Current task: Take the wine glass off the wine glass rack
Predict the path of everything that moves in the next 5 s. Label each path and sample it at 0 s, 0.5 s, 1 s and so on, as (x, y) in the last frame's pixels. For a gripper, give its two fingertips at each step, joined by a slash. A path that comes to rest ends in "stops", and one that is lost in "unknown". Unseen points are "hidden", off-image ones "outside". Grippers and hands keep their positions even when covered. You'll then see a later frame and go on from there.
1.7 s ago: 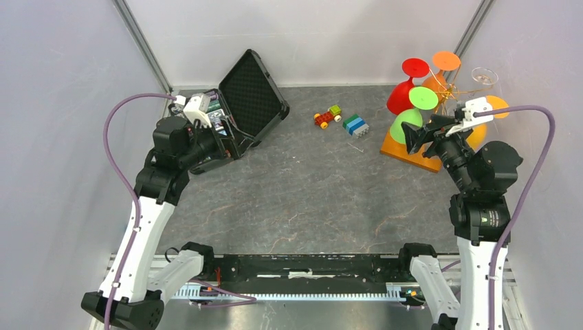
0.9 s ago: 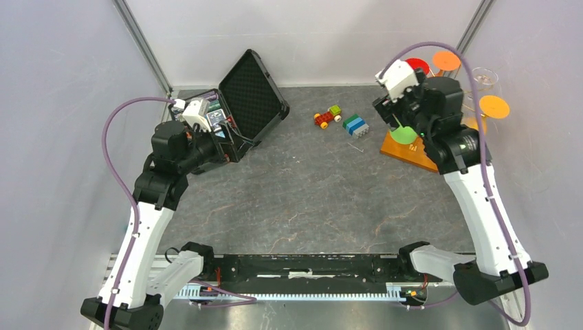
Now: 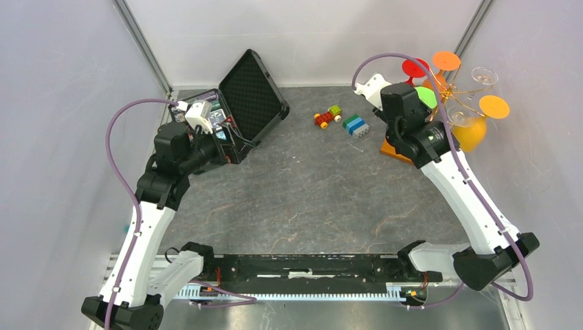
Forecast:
green wine glass: (412, 118) (412, 118) (412, 117) (412, 117) (411, 114) (406, 108) (416, 107) (416, 117) (399, 128) (362, 136) (329, 138)
robot's left gripper: (231, 143)/(253, 144) (231, 143)/(253, 144) (232, 144)/(254, 145) (232, 145)/(254, 146) (232, 145)/(254, 146) (233, 145)/(254, 146) (233, 146)/(254, 146) (233, 144)/(254, 145) (244, 140)/(261, 142) (276, 151)/(286, 150) (285, 151)/(293, 145)
robot's right gripper: (408, 113)/(420, 103) (407, 108)/(417, 98) (412, 104)/(414, 102) (417, 101)/(417, 101) (415, 96)/(415, 96) (408, 91)/(408, 91) (424, 86)/(424, 86) (433, 95)/(433, 95) (421, 112)/(421, 112) (390, 119)/(390, 119) (359, 127)/(359, 127)

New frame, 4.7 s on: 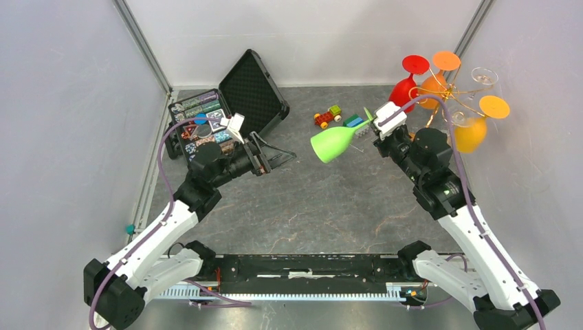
green wine glass: (339, 139) (320, 138) (315, 138) (309, 147) (266, 169) (225, 185) (209, 182) stops
robot's left gripper: (285, 156)/(295, 153) (287, 150)/(294, 144) (294, 145)/(297, 141) (299, 144)/(299, 144) (268, 154)/(268, 154) (234, 179)/(234, 179) (218, 172)/(218, 172) (208, 170)/(220, 171) (205, 143)/(234, 142) (226, 136)/(249, 136) (236, 139)/(257, 138)
robot's right gripper: (371, 123)/(371, 123) (355, 129)/(355, 129) (349, 130)/(349, 130) (344, 136)/(346, 134) (340, 144)/(358, 134) (351, 152)/(371, 141) (353, 156)/(375, 144) (356, 151)/(378, 138) (369, 109)/(396, 95) (399, 78)/(425, 60) (395, 71)/(414, 50)

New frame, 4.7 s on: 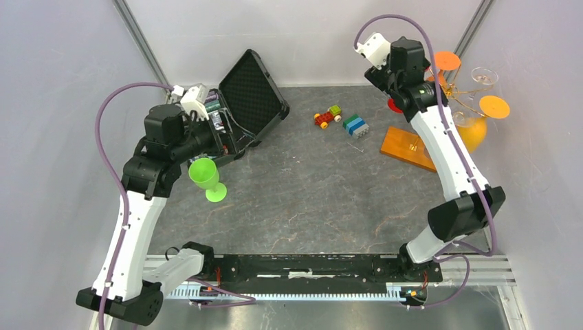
red wine glass: (407, 85) (407, 85) (407, 85) (406, 84) (410, 80) (416, 76) (414, 85) (386, 91) (340, 123) (313, 138) (310, 140)
robot's left gripper: (231, 137)/(254, 136) (238, 141)/(259, 139) (245, 143)/(265, 142) (246, 145)/(266, 144) (246, 145)/(266, 144) (246, 145)/(266, 145) (245, 145)/(266, 145) (237, 140)/(259, 141) (242, 134)/(259, 140) (285, 155)/(298, 154) (289, 148)/(299, 145)
robot's right gripper: (394, 79)/(416, 59) (400, 67)/(413, 52) (407, 70)/(414, 59) (407, 64)/(407, 64) (413, 57)/(413, 57) (423, 52)/(423, 52) (422, 65)/(422, 65) (405, 64)/(405, 64) (367, 95)/(367, 95) (342, 129)/(342, 129) (342, 127)/(342, 127)

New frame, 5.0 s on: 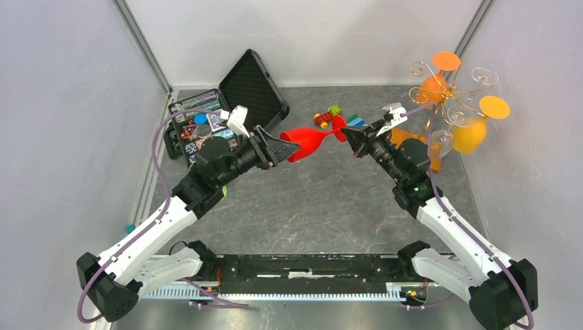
red wine glass: (310, 140) (308, 146) (294, 147) (266, 162) (246, 176) (242, 181) stops
robot's left gripper: (290, 147)/(299, 145) (300, 150)/(303, 149) (291, 151)/(291, 151) (268, 177)/(268, 177) (257, 180)/(257, 180) (252, 185)/(252, 185) (243, 183)/(254, 188) (236, 158)/(264, 170) (255, 155)/(278, 171) (259, 155)/(281, 172) (260, 157)/(282, 173)
robot's right gripper: (342, 128)/(342, 128) (338, 133)/(338, 133) (332, 143)/(344, 137) (342, 147)/(357, 140) (345, 148)/(359, 141) (347, 153)/(362, 146) (347, 156)/(361, 148) (349, 129)/(372, 114) (406, 99)/(438, 88) (447, 113)/(474, 102) (446, 114)/(466, 104)

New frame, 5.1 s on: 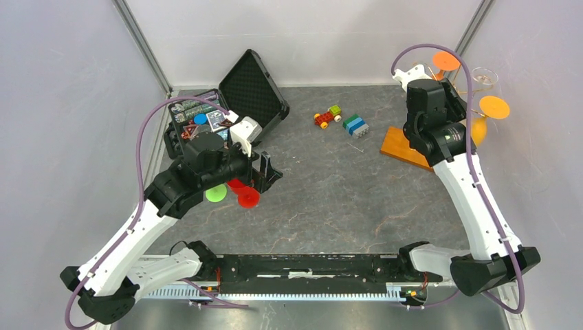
clear wine glass: hidden hidden (452, 134) (453, 134) (452, 133) (450, 130) (450, 129) (454, 127) (462, 130) (460, 142) (418, 159)
robot's right gripper: (447, 114)/(466, 105) (453, 115)/(472, 106) (456, 116)/(470, 109) (459, 114)/(462, 113) (461, 109)/(461, 109) (457, 112)/(457, 112) (451, 105)/(451, 105) (466, 97)/(466, 97) (478, 104)/(478, 104) (483, 121)/(483, 121) (447, 136)/(447, 136)

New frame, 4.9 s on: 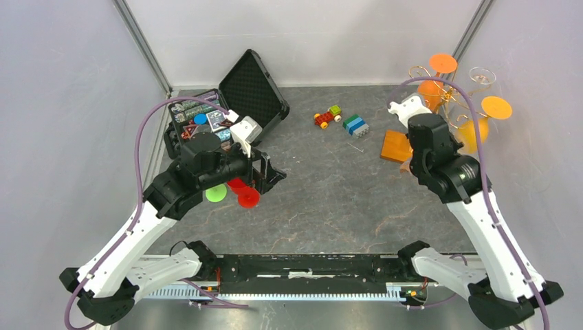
clear wine glass: (425, 158) (366, 172) (325, 186) (310, 189) (304, 184) (304, 181) (287, 147) (279, 141) (274, 140) stops
robot's left gripper: (265, 156)/(285, 174) (289, 157)/(305, 172) (309, 159)/(323, 165) (321, 165)/(328, 167) (324, 173)/(325, 173) (322, 170)/(322, 170) (292, 127)/(292, 127) (275, 120)/(275, 120) (267, 119)/(267, 119) stops
robot's right gripper: (449, 134)/(449, 134) (390, 139)/(390, 139) (344, 152)/(344, 152) (330, 154)/(330, 154) (326, 149)/(326, 149) (319, 154)/(327, 139) (317, 167)/(331, 143) (295, 173)/(307, 159) (291, 165)/(307, 152) (287, 154)/(297, 146) (283, 151)/(290, 146)

